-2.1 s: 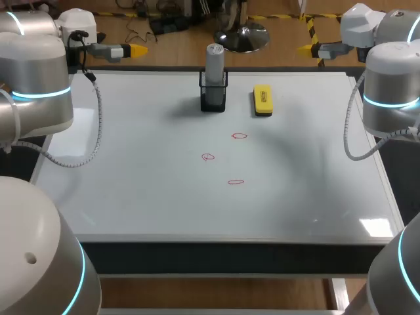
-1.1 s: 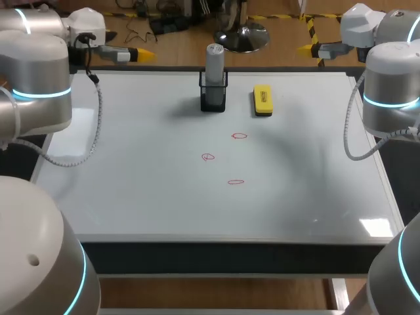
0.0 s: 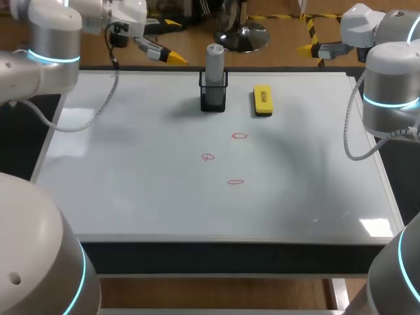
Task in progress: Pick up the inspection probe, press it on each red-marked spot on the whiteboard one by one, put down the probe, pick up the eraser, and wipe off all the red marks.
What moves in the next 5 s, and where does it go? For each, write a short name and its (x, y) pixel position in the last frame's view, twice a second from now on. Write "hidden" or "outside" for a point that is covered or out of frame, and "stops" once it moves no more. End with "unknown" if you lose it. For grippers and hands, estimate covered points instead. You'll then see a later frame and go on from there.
gray cylindrical probe: (215, 75) (215, 75) (215, 75) (215, 75) (215, 75) (215, 74) (215, 68) (213, 58) (210, 47) (194, 38) (159, 46)
robot's left gripper: (184, 42) (201, 50) (215, 60) (223, 62) (222, 63) (223, 62) (224, 54) (222, 44) (220, 29) (202, 20) (164, 28)

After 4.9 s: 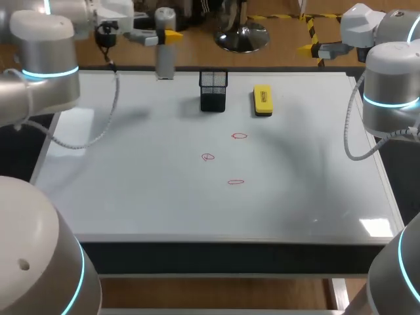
gray cylindrical probe: (165, 43) (135, 56) (125, 67) stops
robot's left gripper: (171, 26) (140, 40) (131, 50) stops
robot's right gripper: (317, 35) (317, 35) (317, 35) (317, 35) (311, 38) (298, 45) (290, 47) (290, 46) (284, 59) (276, 80) (271, 94)

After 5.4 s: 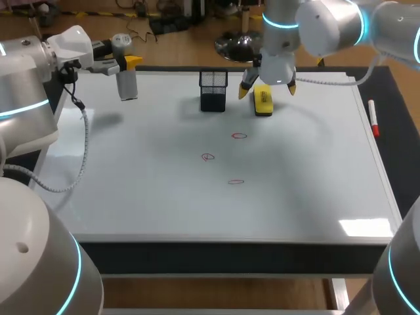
gray cylindrical probe: (125, 67) (125, 67) (125, 67) (125, 67) (125, 67) (125, 67) (125, 67) (131, 67) (150, 78) (177, 96) (189, 112)
yellow whiteboard eraser: (263, 100) (263, 100) (266, 99) (285, 87) (319, 90) (335, 98) stops
robot's left gripper: (130, 50) (130, 50) (130, 50) (130, 50) (130, 50) (130, 50) (130, 50) (131, 50) (154, 61) (184, 80) (197, 97)
robot's right gripper: (267, 97) (264, 99) (266, 99) (284, 88) (319, 89) (336, 98) stops

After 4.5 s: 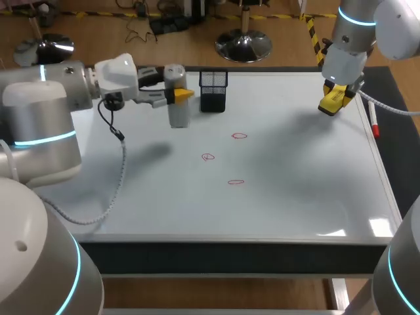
gray cylindrical probe: (177, 96) (189, 112) (199, 123) (206, 126) (207, 127) (207, 128) (204, 128) (188, 127) (160, 135) (127, 146) (105, 153)
robot's left gripper: (184, 80) (197, 97) (207, 110) (216, 111) (216, 113) (215, 113) (215, 112) (198, 111) (167, 119) (133, 128) (107, 134)

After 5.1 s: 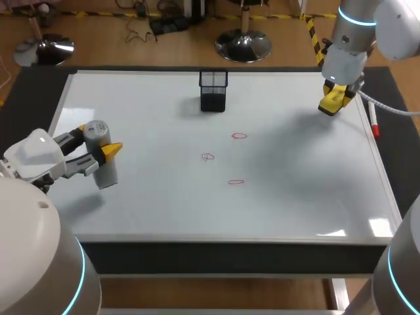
yellow whiteboard eraser: (336, 100) (336, 100) (312, 105) (278, 121) (238, 137) (209, 149) (198, 154) (198, 157) (205, 155) (217, 152) (227, 141)
robot's right gripper: (337, 99) (337, 99) (313, 103) (276, 120) (237, 138) (204, 149) (195, 150) (197, 155) (204, 155) (217, 152) (221, 143)

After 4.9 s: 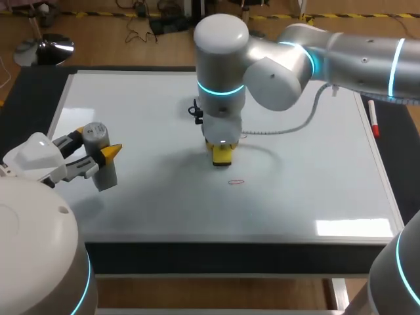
gray cylindrical probe: (101, 156) (101, 156) (101, 156) (101, 156) (101, 156) (104, 154) (120, 142) (144, 128) (179, 114) (208, 108) (229, 107)
yellow whiteboard eraser: (222, 147) (247, 118) (289, 104) (322, 107) (334, 109) stops
robot's left gripper: (103, 136) (103, 137) (104, 137) (103, 137) (104, 137) (104, 137) (115, 127) (149, 110) (186, 97) (218, 89) (241, 90)
robot's right gripper: (222, 146) (242, 117) (288, 102) (325, 104) (335, 109) stops

